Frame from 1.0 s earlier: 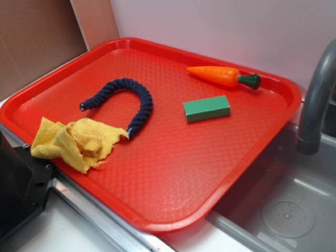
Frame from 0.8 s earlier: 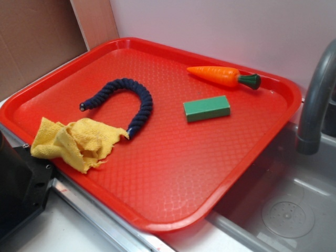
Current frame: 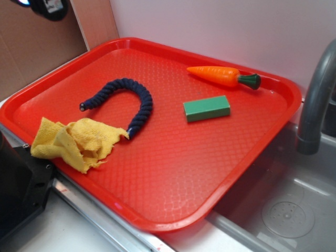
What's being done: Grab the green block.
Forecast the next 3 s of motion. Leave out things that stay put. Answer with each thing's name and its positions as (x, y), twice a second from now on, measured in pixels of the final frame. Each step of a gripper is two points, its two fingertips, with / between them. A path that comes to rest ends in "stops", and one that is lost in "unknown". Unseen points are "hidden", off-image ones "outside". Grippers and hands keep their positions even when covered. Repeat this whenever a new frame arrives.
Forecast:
green block: (207, 109) (207, 109) (207, 109) (207, 109) (207, 109) (174, 99) (139, 64)
robot's right gripper: (36, 19)/(59, 29) (97, 32)/(116, 48) (169, 74)/(186, 95) (208, 109)/(221, 132) (214, 113)/(225, 131) (183, 108)/(196, 124) (107, 55)/(123, 63)

